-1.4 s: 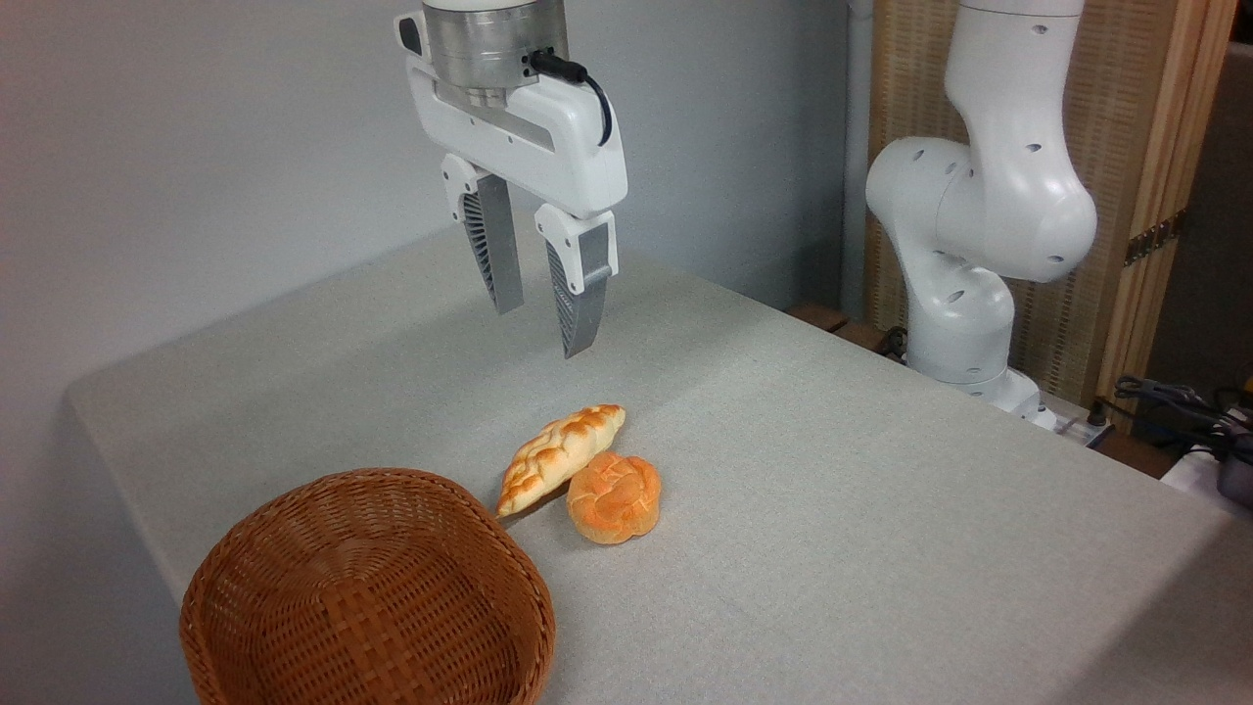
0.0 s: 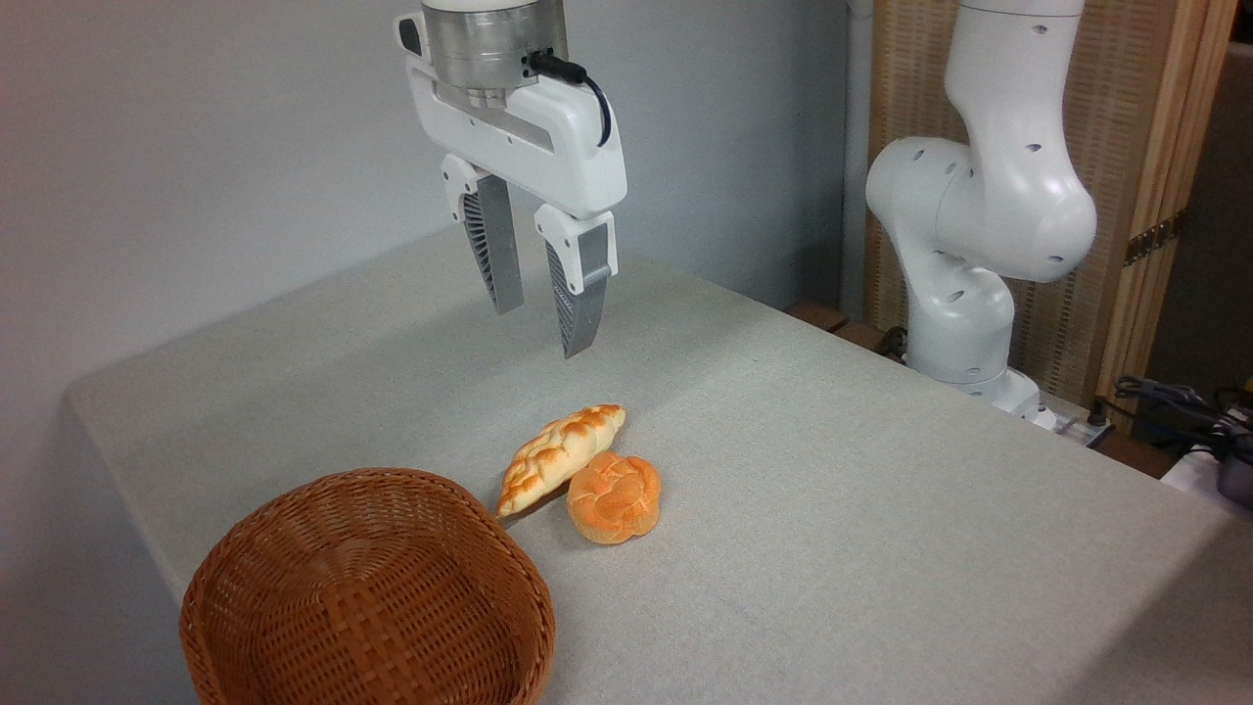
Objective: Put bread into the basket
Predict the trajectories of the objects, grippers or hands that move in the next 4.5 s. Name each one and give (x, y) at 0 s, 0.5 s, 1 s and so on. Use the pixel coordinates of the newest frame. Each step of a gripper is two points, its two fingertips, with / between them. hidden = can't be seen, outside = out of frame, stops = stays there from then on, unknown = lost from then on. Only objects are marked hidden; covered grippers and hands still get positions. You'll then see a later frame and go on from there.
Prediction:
long golden bread: (560, 456) (559, 456) (559, 456) (558, 456) (550, 452) (542, 448) (535, 445) (458, 458) (380, 471) (303, 484)
robot gripper: (509, 309)/(578, 352) (516, 345)/(577, 389) (522, 381)/(576, 426) (529, 417)/(576, 462) (524, 420)/(565, 459) (519, 424)/(555, 456) (515, 427)/(544, 452) (440, 434)/(476, 467) (366, 441)/(409, 482) (292, 448)/(341, 497)

